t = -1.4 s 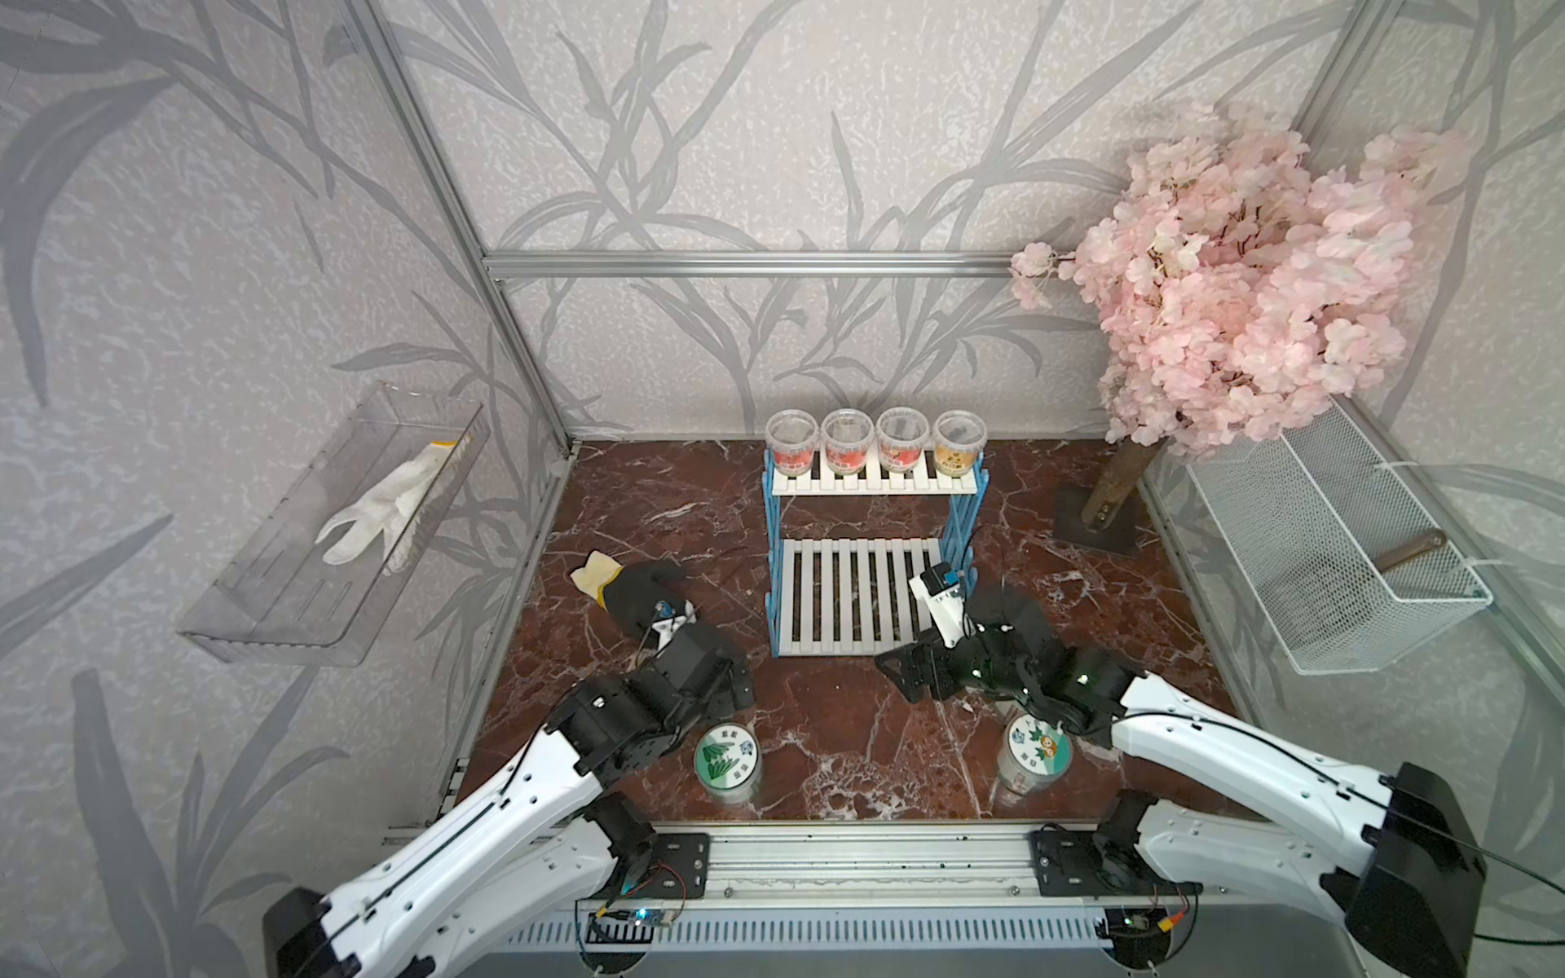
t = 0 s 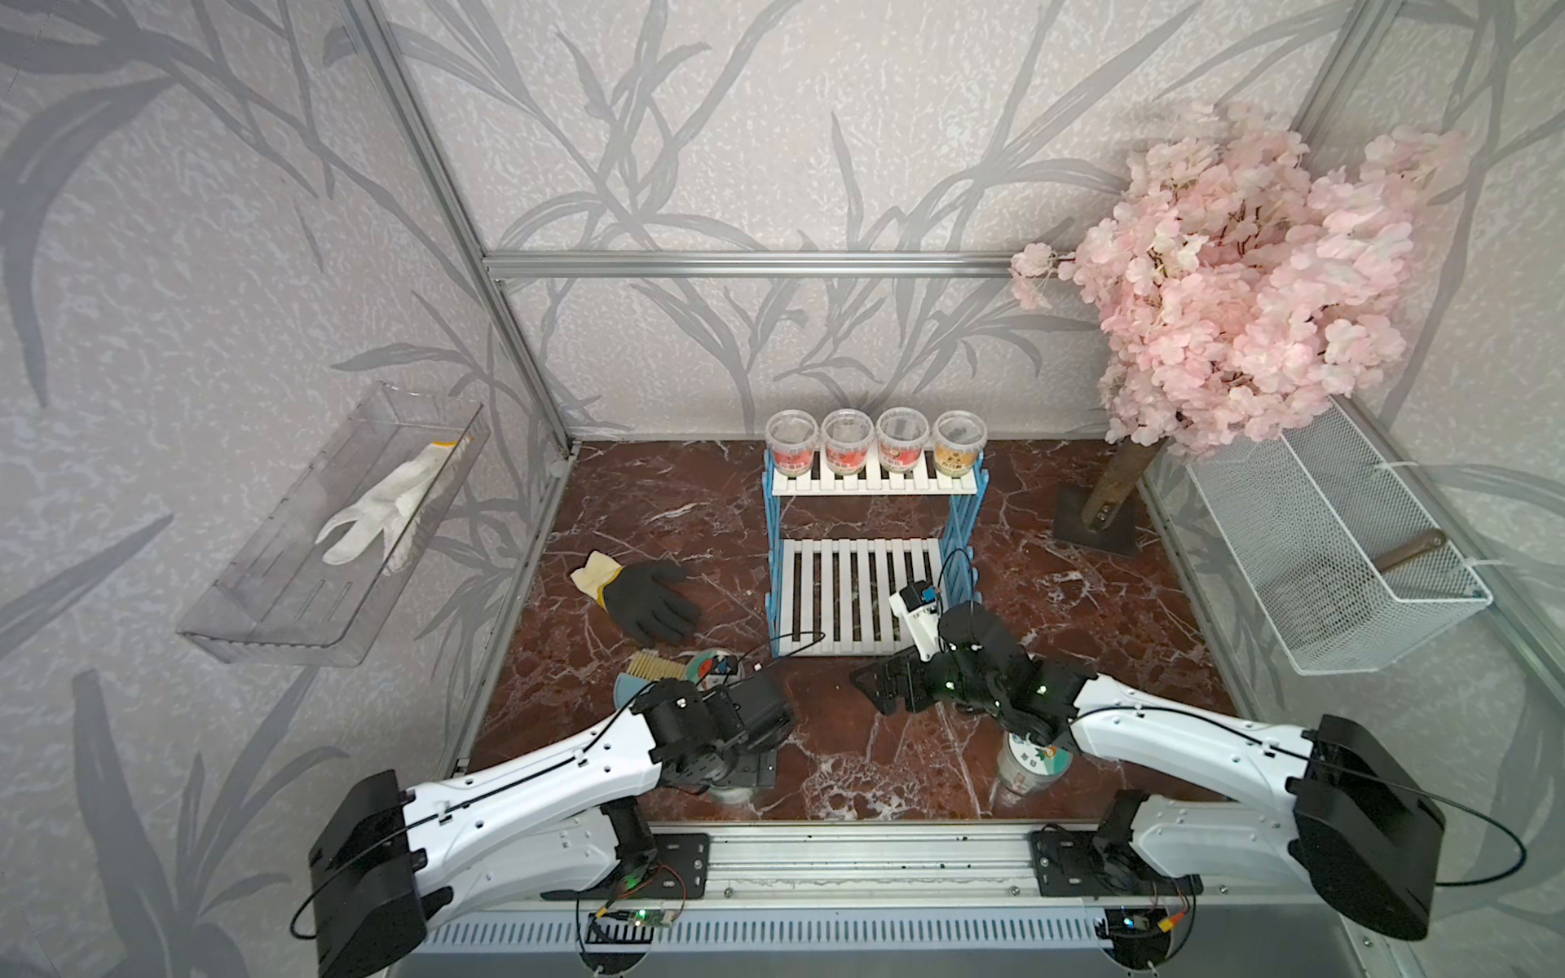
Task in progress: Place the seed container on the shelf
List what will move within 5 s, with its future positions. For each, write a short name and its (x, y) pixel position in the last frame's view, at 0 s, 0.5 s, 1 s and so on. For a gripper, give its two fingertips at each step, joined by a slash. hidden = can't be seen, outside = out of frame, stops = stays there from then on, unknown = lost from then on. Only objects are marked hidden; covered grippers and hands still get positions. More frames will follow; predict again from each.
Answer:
clear seed jar with green-and-white lid: (729, 765) (771, 735) (814, 704) (835, 698) (829, 697) (824, 697) (824, 697) (823, 697) (821, 697) (819, 697) (813, 681)
robot's left gripper: (692, 762)/(762, 763) (738, 725)/(796, 739) (796, 657)/(827, 711) (820, 665)/(835, 728) (818, 663)/(832, 726) (812, 663)/(828, 726) (814, 663)/(829, 727) (811, 665)/(826, 728) (808, 664)/(823, 726) (804, 663)/(822, 728) (796, 644)/(837, 702)
robot's right gripper: (851, 678)/(894, 660) (882, 671)/(927, 642) (890, 713)/(916, 652) (851, 744)/(861, 671) (830, 737)/(842, 664) (815, 733)/(828, 663) (805, 732)/(819, 658) (803, 734)/(817, 660) (808, 729)/(822, 660) (804, 728)/(816, 664) (801, 717)/(819, 661)

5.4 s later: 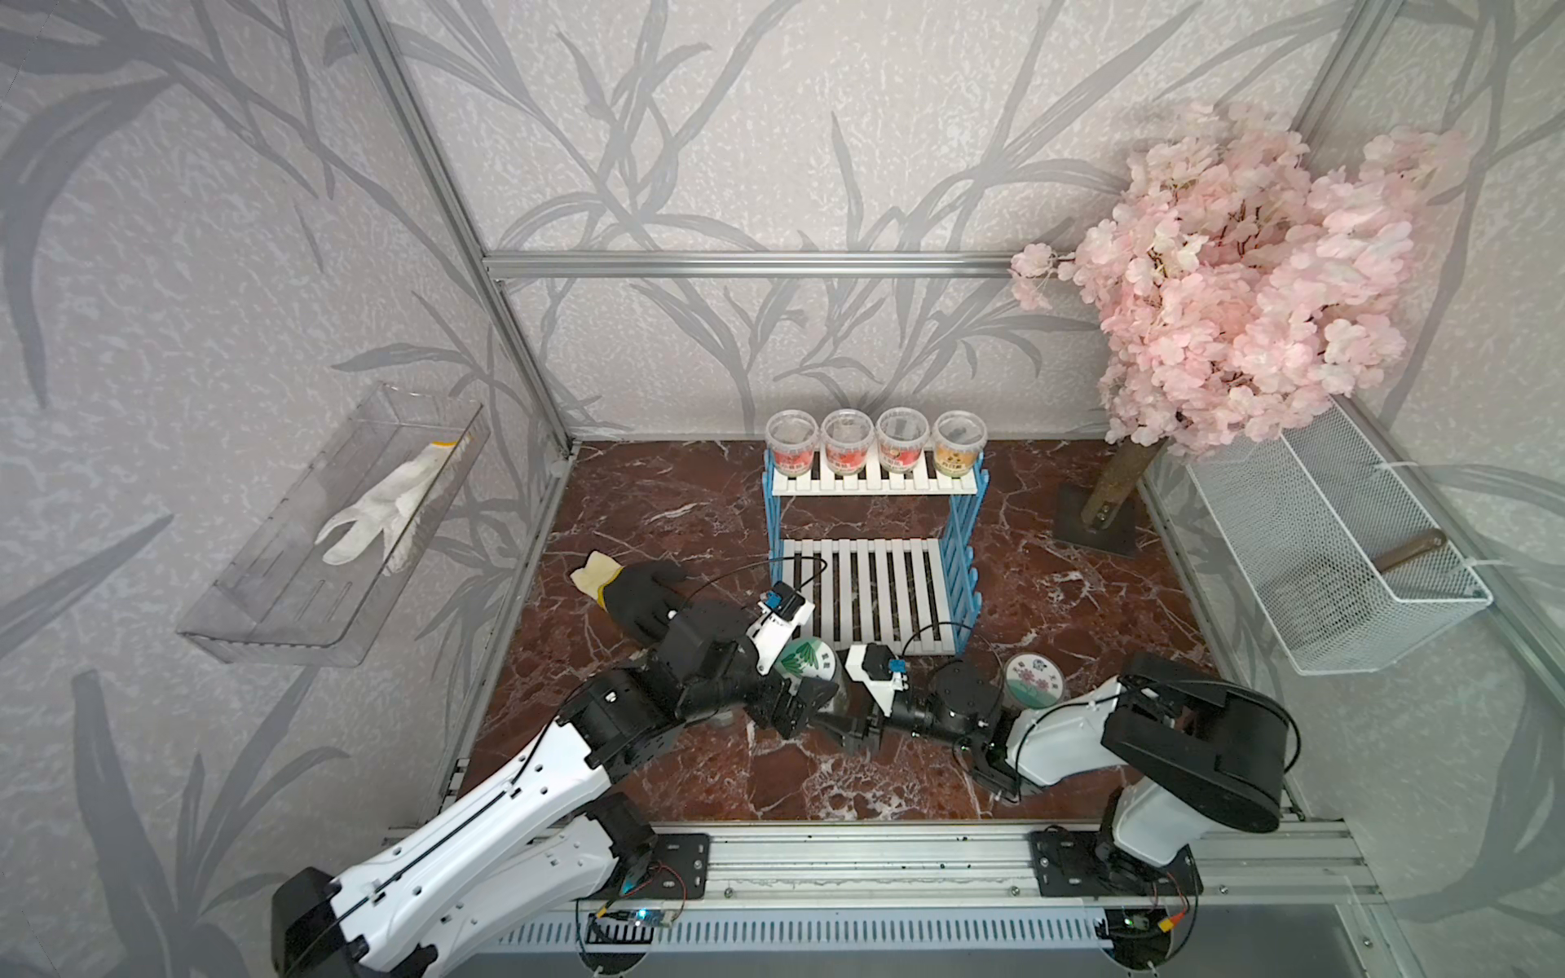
clear seed jar with green-and-white lid: (809, 675) (811, 675) (814, 677) (814, 677) (812, 675) (822, 663) (822, 629) (816, 609) stops
robot's left gripper: (787, 643)/(836, 689) (797, 651)/(837, 691) (801, 649)/(840, 693) (799, 655)/(836, 700) (799, 651)/(838, 701) (735, 615)/(797, 645) (693, 620)/(761, 626) (691, 622)/(759, 627) (694, 624)/(762, 631) (696, 627)/(763, 633) (676, 620)/(740, 606)
robot's right gripper: (801, 714)/(818, 659) (801, 714)/(819, 660) (803, 717)/(825, 656) (796, 717)/(817, 653) (794, 713)/(813, 655) (803, 688)/(834, 643) (798, 630)/(841, 598) (793, 614)/(837, 588) (798, 625)/(849, 595) (806, 633)/(853, 604) (812, 622)/(855, 600)

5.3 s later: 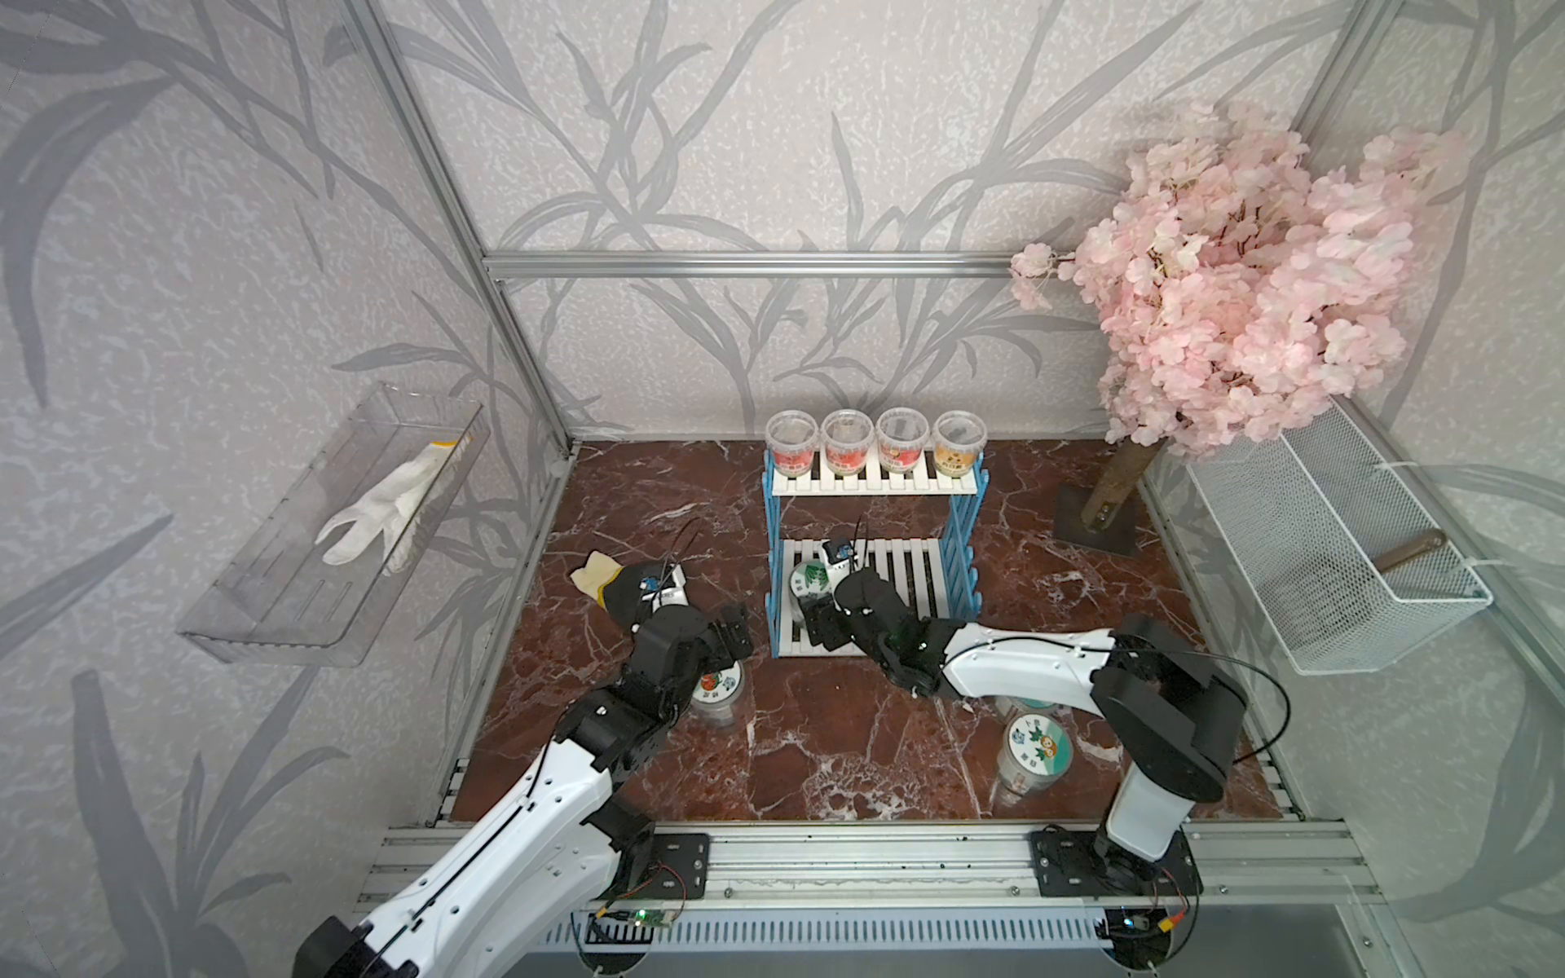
clear seed jar with green-and-white lid: (814, 594) (814, 584) (814, 575) (806, 562) stops
robot's right gripper: (802, 599)/(846, 580) (798, 587)/(850, 565) (794, 582)/(840, 562) (788, 566)/(834, 547) (785, 576)/(835, 553) (793, 580)/(833, 561) (794, 570)/(834, 553) (797, 570)/(836, 553) (795, 582)/(834, 563) (801, 595)/(842, 570) (802, 659)/(838, 616)

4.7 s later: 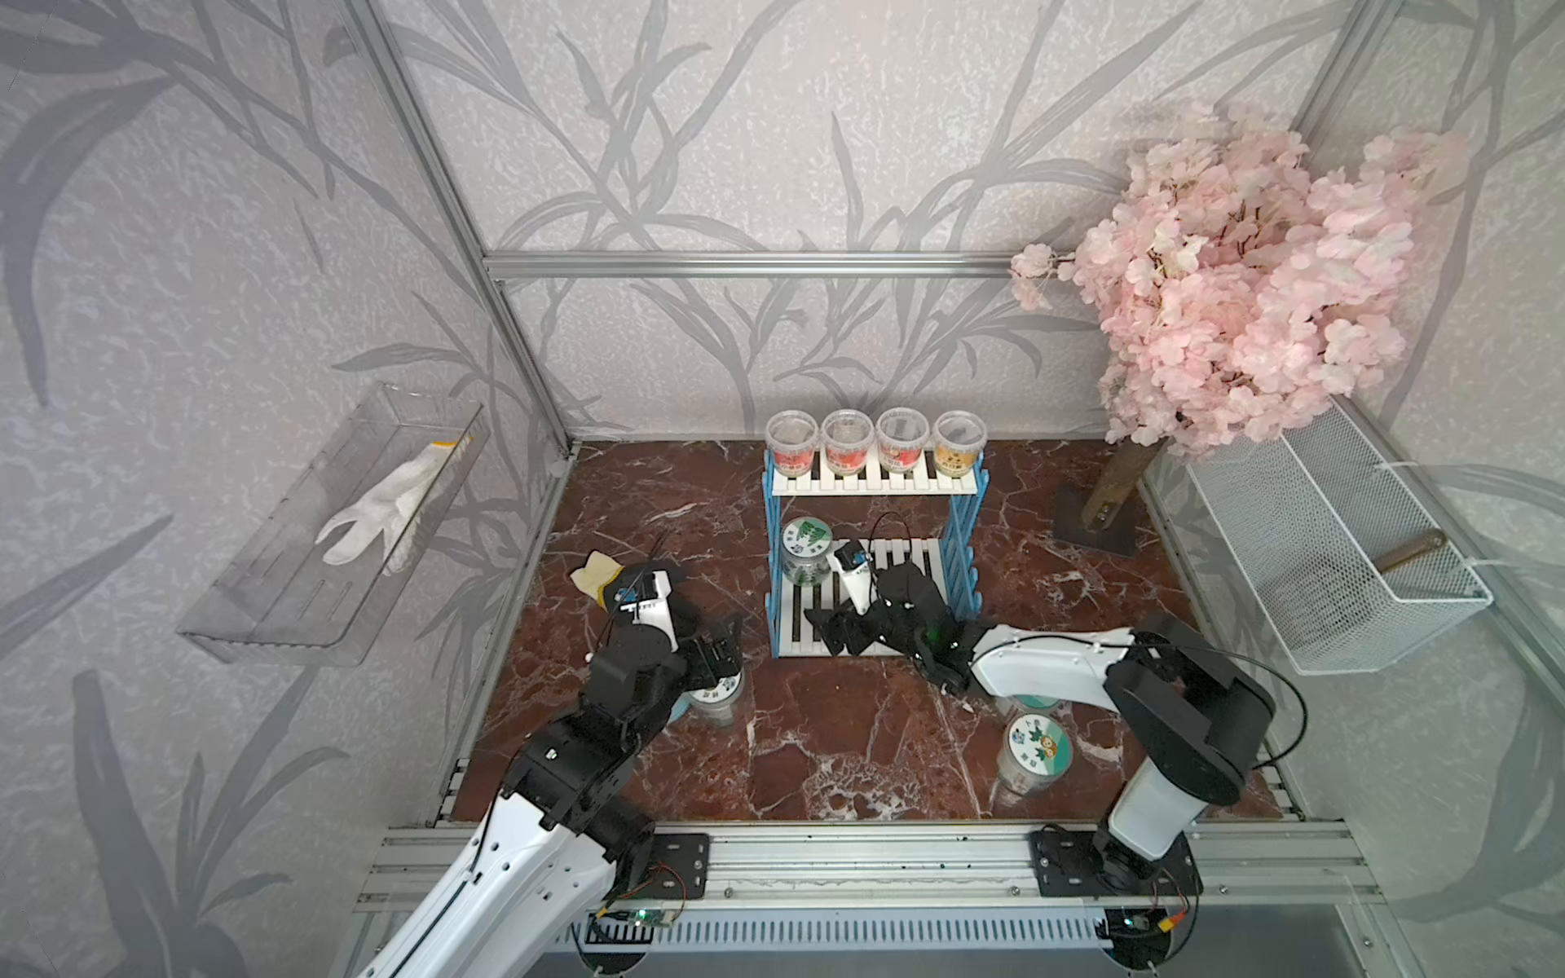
clear seed jar with red picture on lid: (716, 692) (716, 692) (716, 692) (718, 692) (727, 697) (743, 711) (770, 724) (784, 727) (785, 725) (785, 725) (798, 702)
robot's left gripper: (676, 627)/(738, 616) (673, 655)/(735, 637) (672, 681)/(737, 665) (684, 681)/(748, 670) (692, 684)/(755, 680) (704, 694)/(762, 694) (750, 707)/(807, 703) (749, 701)/(815, 712) (746, 686)/(809, 712) (750, 700)/(810, 731) (755, 699)/(810, 718)
robot's right gripper: (805, 614)/(844, 584) (805, 684)/(840, 635) (832, 693)/(874, 648) (826, 692)/(868, 652) (826, 691)/(870, 653) (842, 683)/(889, 648) stops

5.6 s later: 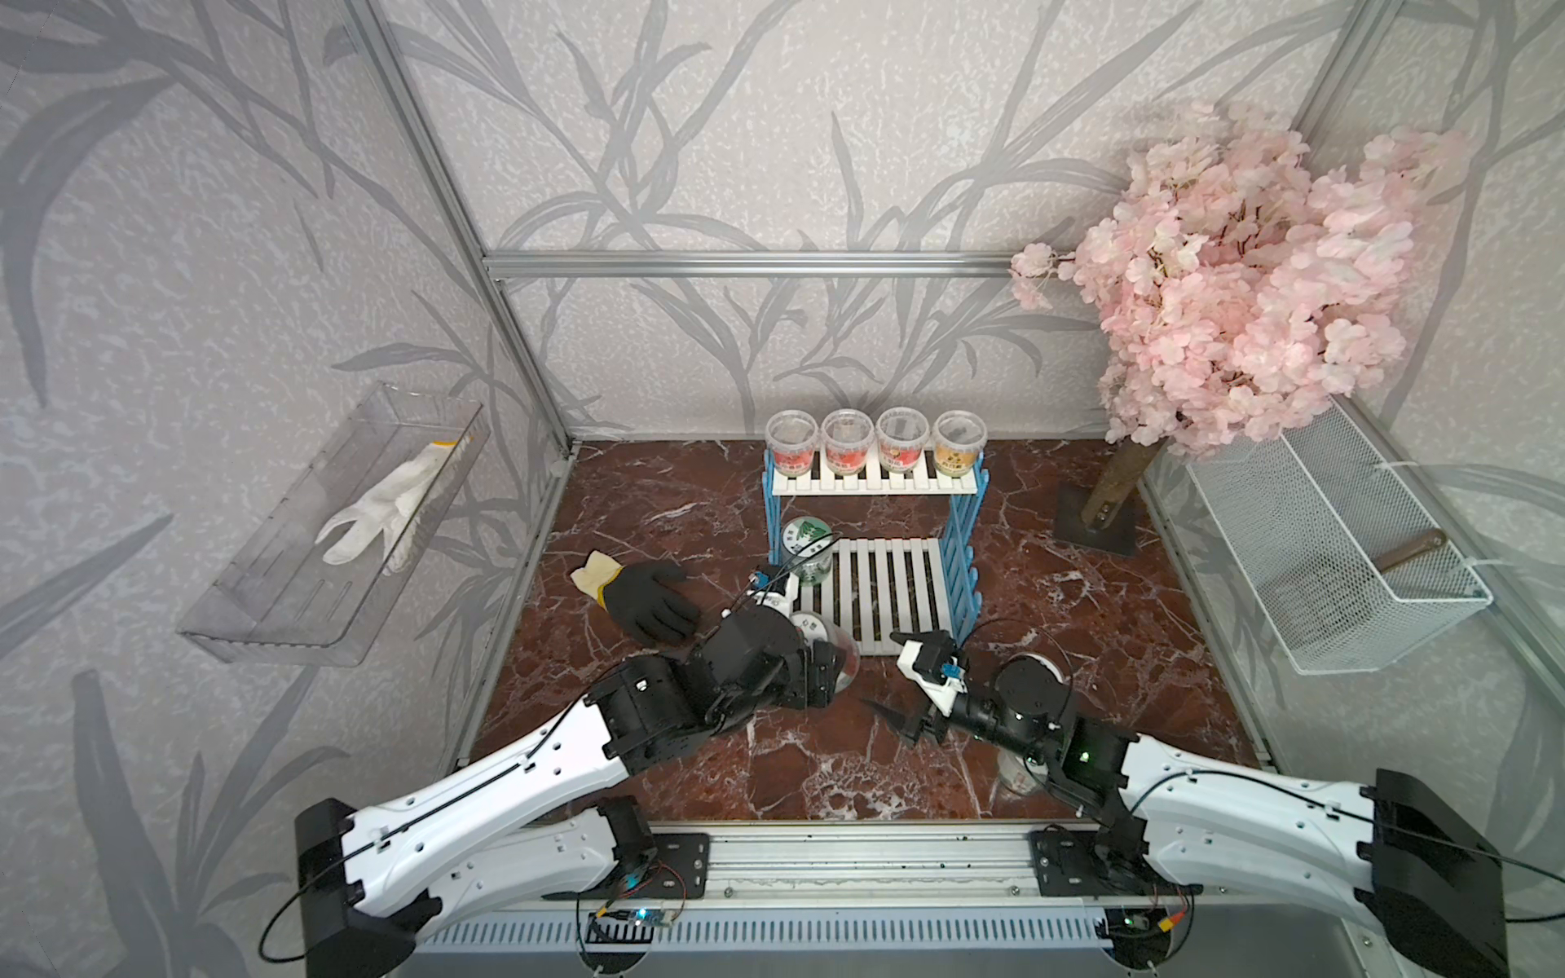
clear seed jar with red picture on lid: (822, 655) (819, 655) (817, 653) (817, 653) (815, 655) (814, 655) (814, 655) (826, 656) (857, 627) (861, 609) (865, 608)
robot's left gripper: (783, 648)/(842, 657) (802, 648)/(858, 665) (799, 646)/(855, 665) (800, 650)/(855, 666) (796, 651)/(846, 665) (791, 643)/(842, 672) (794, 646)/(844, 676) (787, 642)/(845, 673) (745, 634)/(809, 649) stops
robot's right gripper: (861, 700)/(890, 638) (833, 699)/(857, 629) (819, 689)/(841, 629) (818, 692)/(840, 637) (811, 693)/(835, 638) (803, 693)/(830, 629) (800, 690)/(823, 631) (813, 693)/(840, 640) (848, 648)/(893, 617) (842, 612)/(892, 592) (849, 604)/(899, 589)

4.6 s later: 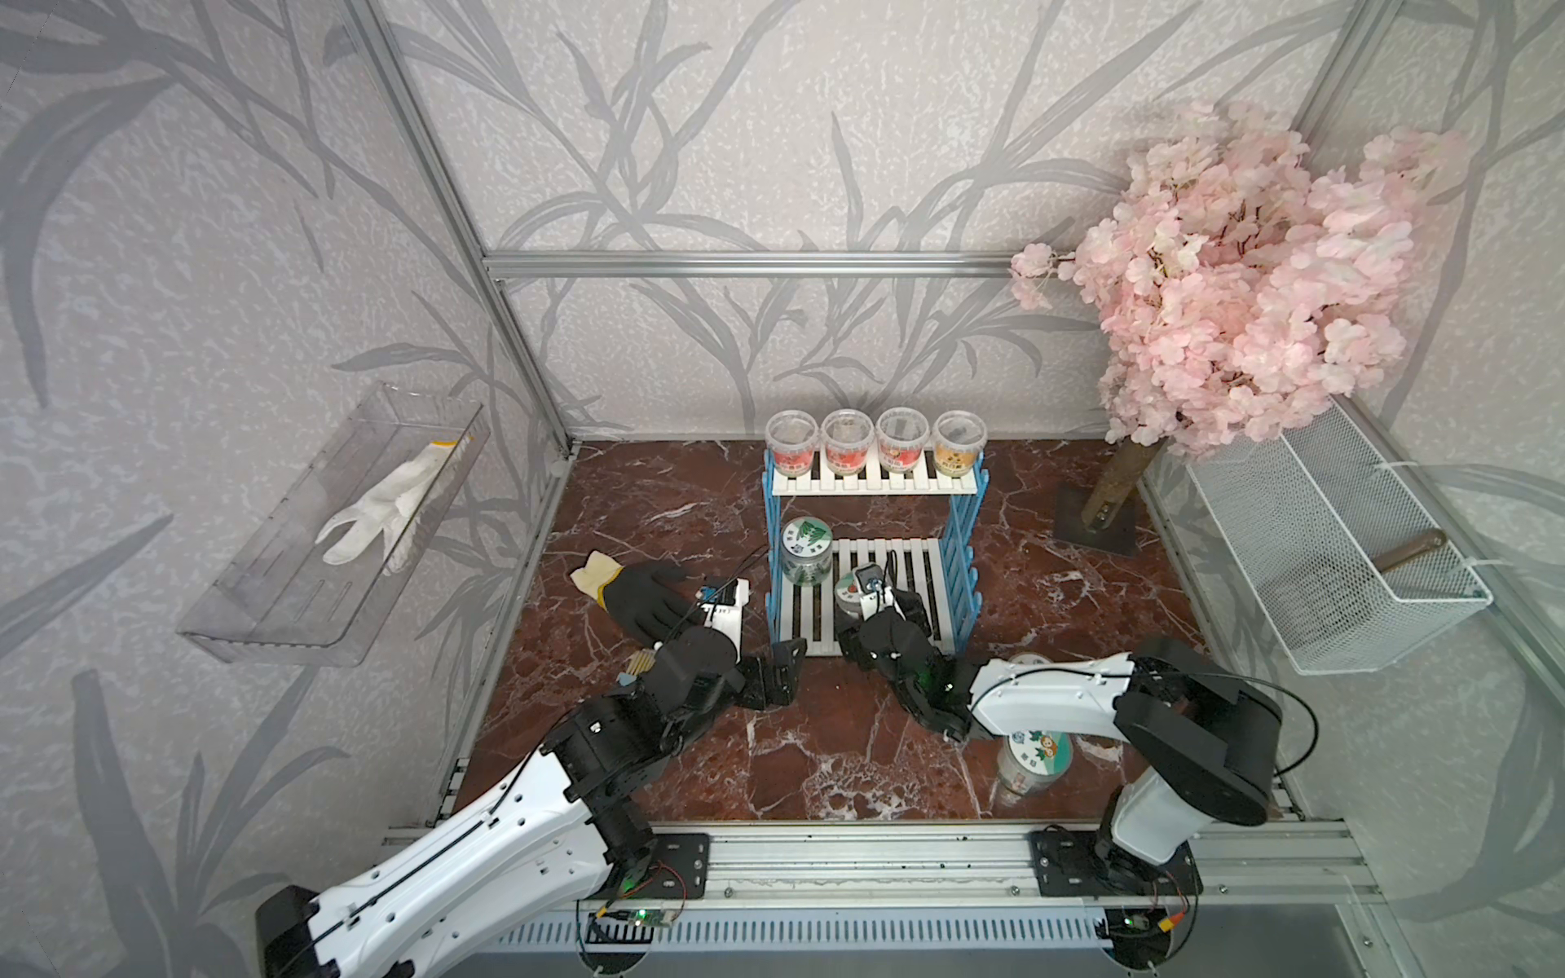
clear seed jar with red picture on lid: (861, 606) (867, 609) (873, 611) (874, 612) (871, 608) (871, 606) (880, 602) (890, 598) stops
robot's right gripper: (843, 610)/(893, 591) (850, 603)/(901, 589) (852, 612)/(910, 595) (851, 604)/(912, 588) (852, 589)/(913, 581) (850, 591)/(909, 585) (862, 599)/(916, 593) (874, 579)/(929, 572) (871, 581)/(932, 574) (881, 585)/(931, 580) (880, 567)/(929, 562)

